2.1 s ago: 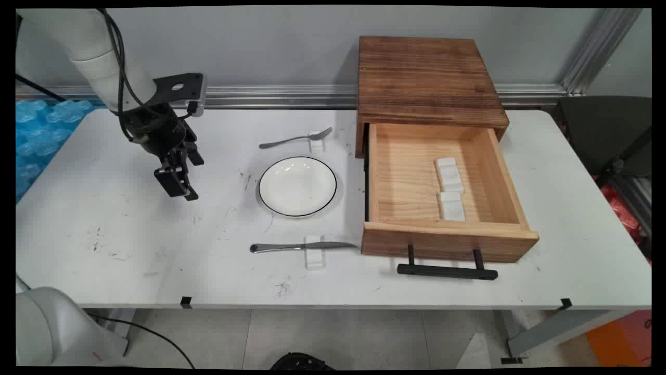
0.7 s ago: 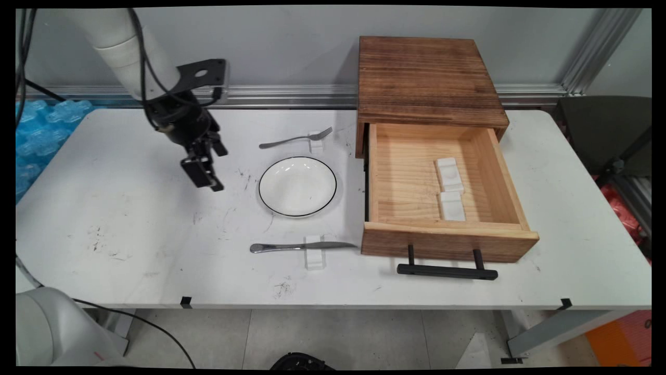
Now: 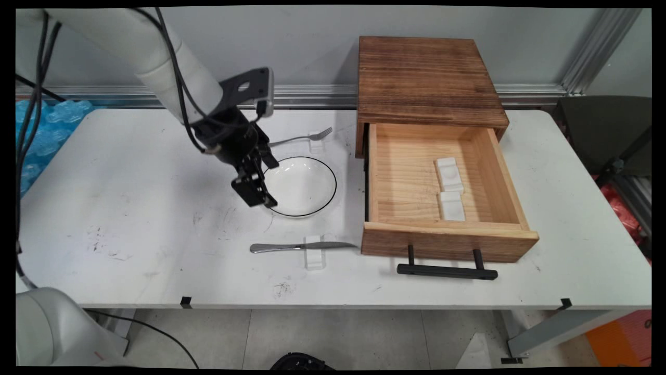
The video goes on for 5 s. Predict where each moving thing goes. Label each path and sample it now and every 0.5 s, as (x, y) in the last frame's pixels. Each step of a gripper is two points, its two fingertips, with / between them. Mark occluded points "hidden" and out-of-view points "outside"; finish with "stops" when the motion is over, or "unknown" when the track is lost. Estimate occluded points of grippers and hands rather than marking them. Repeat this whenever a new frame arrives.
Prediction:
black robot gripper: (272, 204)/(275, 165) (276, 230)/(280, 190) (282, 241)/(286, 200) (288, 250)/(292, 210) (295, 259)/(298, 219) (295, 261)/(298, 221) (294, 264)/(298, 223) (294, 264)/(299, 228) (297, 257)/(300, 235) (298, 248)/(300, 239) (296, 244)/(298, 235)

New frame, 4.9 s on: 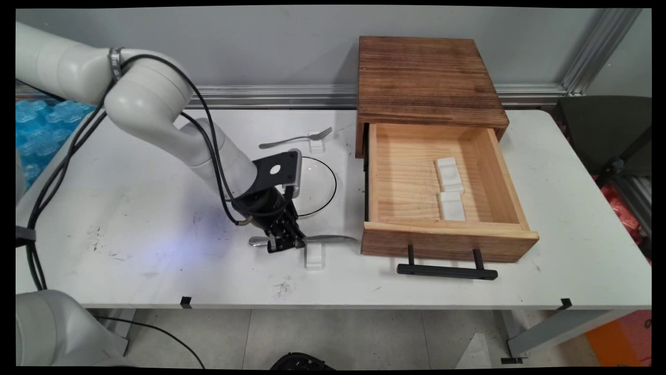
silver table knife: (303, 240) (289, 230) (282, 211) (302, 177) (337, 167) (380, 168) (422, 170) (438, 184) (443, 191) (447, 194) (445, 197)
black robot gripper: (298, 245)/(300, 236) (284, 235)/(287, 227) (277, 217)/(280, 208) (297, 183)/(299, 174) (332, 173)/(334, 163) (374, 174)/(375, 165) (416, 176)/(416, 166) (432, 191)/(431, 181) (437, 197)/(436, 187) (440, 200)/(439, 190) (440, 203)/(438, 194)

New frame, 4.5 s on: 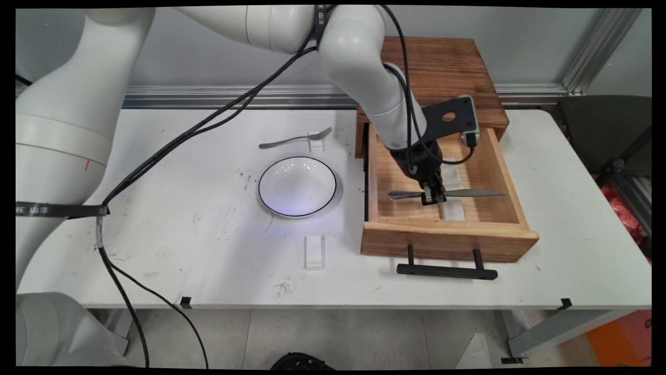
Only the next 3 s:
silver table knife: (447, 194) (445, 197) (443, 201) (441, 204) (442, 207) stops
black robot gripper: (440, 200)/(439, 191) (439, 204)/(438, 194) (439, 207)/(438, 198) (438, 210)/(437, 201) (438, 213)/(437, 203) (439, 217)/(438, 206) (439, 219)/(438, 206)

